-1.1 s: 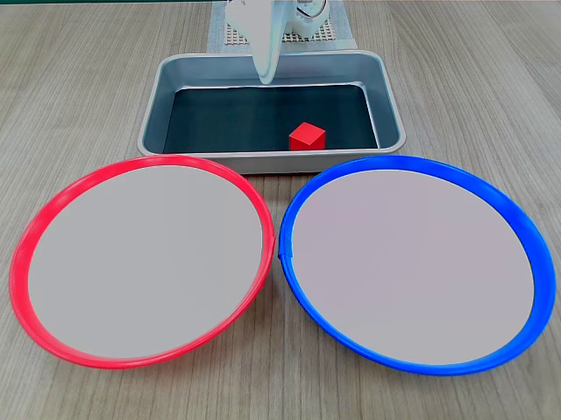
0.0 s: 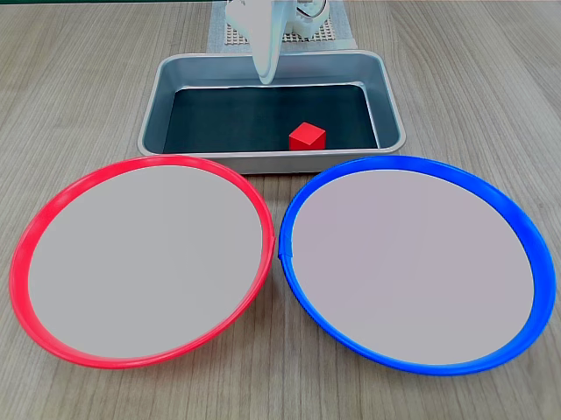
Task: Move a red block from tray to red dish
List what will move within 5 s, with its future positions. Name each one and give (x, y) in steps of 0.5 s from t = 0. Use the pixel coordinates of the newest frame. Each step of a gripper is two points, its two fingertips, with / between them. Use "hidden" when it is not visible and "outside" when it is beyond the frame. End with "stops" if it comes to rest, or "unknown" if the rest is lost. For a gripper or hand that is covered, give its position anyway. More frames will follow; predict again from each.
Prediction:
red block: (307, 139) (307, 139) (307, 139) (299, 138) (255, 122) (189, 97) (177, 205) (172, 276) (170, 297) stops
white robot gripper: (266, 80)/(266, 83) (281, 60)/(281, 63) (286, 84)/(309, 93) (279, 124)/(315, 136) (245, 118)/(269, 134) (191, 90)/(197, 113) (178, 191)/(175, 218) (218, 143)/(216, 156) (244, 100)/(243, 105) (254, 90)/(253, 94) (264, 81)/(263, 83)

